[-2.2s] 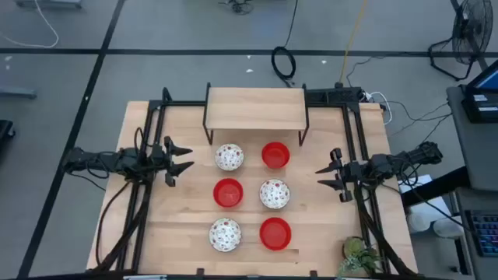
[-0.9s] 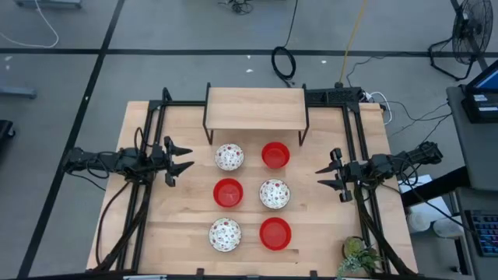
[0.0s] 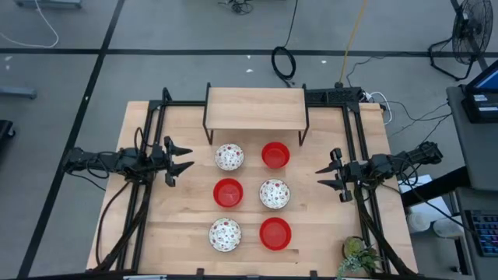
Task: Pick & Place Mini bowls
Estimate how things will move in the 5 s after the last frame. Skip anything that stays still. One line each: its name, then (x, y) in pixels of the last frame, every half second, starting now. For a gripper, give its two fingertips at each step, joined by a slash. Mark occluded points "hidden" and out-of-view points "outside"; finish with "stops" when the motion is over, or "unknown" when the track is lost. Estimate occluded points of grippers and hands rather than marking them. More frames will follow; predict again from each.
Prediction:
robot's right gripper: (318, 181)/(317, 174) (318, 181)/(317, 174) (318, 181)/(317, 174) (318, 181)/(317, 174) (319, 181)/(317, 173) (329, 171)/(326, 164) (309, 147)/(312, 142) (280, 158)/(285, 153) (275, 164)/(281, 157) (274, 173)/(277, 165) (278, 171)/(280, 163)

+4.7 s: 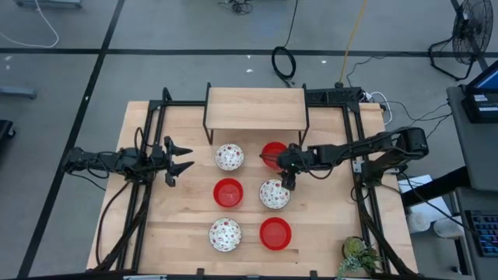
red mini bowl: (275, 155) (276, 155) (280, 154) (284, 154) (280, 154) (275, 147) (273, 117) (279, 97) (285, 96) (290, 98) (291, 99)
robot's right gripper: (276, 174)/(278, 166) (280, 171)/(281, 164) (281, 169)/(281, 167) (280, 168)/(281, 168) (276, 166)/(276, 166) (273, 164)/(273, 164) (270, 131)/(270, 131) (274, 108)/(274, 108) (277, 108)/(277, 108) (281, 112)/(281, 112) (282, 113)/(282, 113)

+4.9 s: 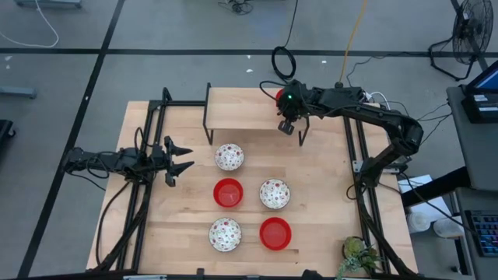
robot's right gripper: (282, 113)/(282, 113) (280, 113)/(281, 111) (283, 106)/(285, 102) (272, 118)/(274, 112) (265, 156)/(264, 150) (274, 181)/(274, 175) (285, 189)/(286, 184) stops

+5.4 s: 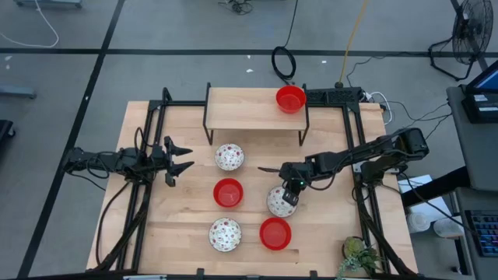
floral mini bowl with green outside: (282, 201) (282, 195) (286, 219) (257, 191) (236, 158) (240, 111) (235, 104) (236, 100) (235, 100) (230, 98) (228, 93)
robot's left gripper: (194, 151)/(195, 163) (194, 151)/(195, 163) (194, 151)/(195, 163) (194, 151)/(195, 163) (187, 144)/(188, 156) (180, 136)/(182, 148) (181, 122)/(189, 132) (216, 103)/(225, 114) (221, 94)/(231, 104) (221, 94)/(223, 96) (206, 84)/(207, 85)
robot's right gripper: (285, 192)/(285, 191) (281, 184)/(281, 184) (282, 203)/(282, 203) (269, 201)/(269, 201) (242, 138)/(242, 138) (253, 105)/(253, 105) (250, 93)/(250, 93) (248, 92)/(248, 92) (247, 94)/(247, 94) (245, 96)/(245, 96) (238, 115)/(242, 107)

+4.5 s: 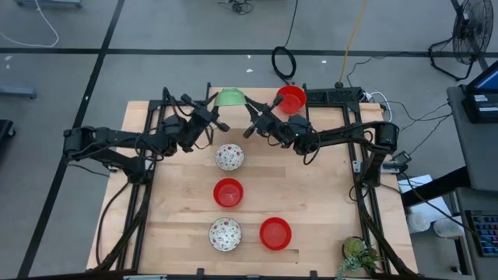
floral mini bowl with green outside: (230, 98) (228, 93) (225, 89) (224, 90) (224, 101) (225, 104) (226, 104) (226, 102) stops
robot's left gripper: (221, 94)/(223, 96) (206, 84)/(207, 85) (203, 56)/(204, 57) (220, 83)/(220, 84) (219, 97)/(219, 98) (220, 101)/(221, 102) (219, 101)/(221, 103) (218, 100)/(222, 104) (214, 96)/(220, 105) (209, 88)/(216, 97) (217, 121)/(216, 133)
robot's right gripper: (245, 96)/(245, 96) (238, 115)/(242, 107) (257, 118)/(260, 110) (276, 117)/(280, 110) (280, 119)/(284, 112) stops

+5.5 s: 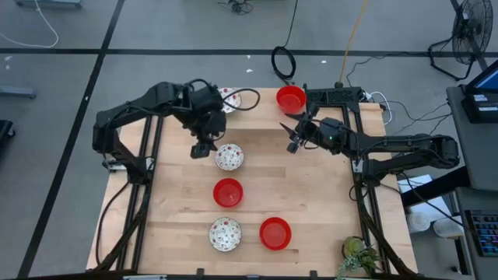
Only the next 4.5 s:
robot's left gripper: (219, 137)/(217, 150) (220, 154)/(216, 169) (221, 159)/(217, 173) stops
robot's right gripper: (279, 122)/(284, 114) (273, 153)/(276, 144) (273, 210)/(274, 201) (273, 223)/(273, 215) (280, 220)/(281, 211) (282, 221)/(283, 216) (282, 219)/(282, 218) (282, 219)/(282, 219) (281, 216)/(281, 216) (280, 210)/(280, 209)

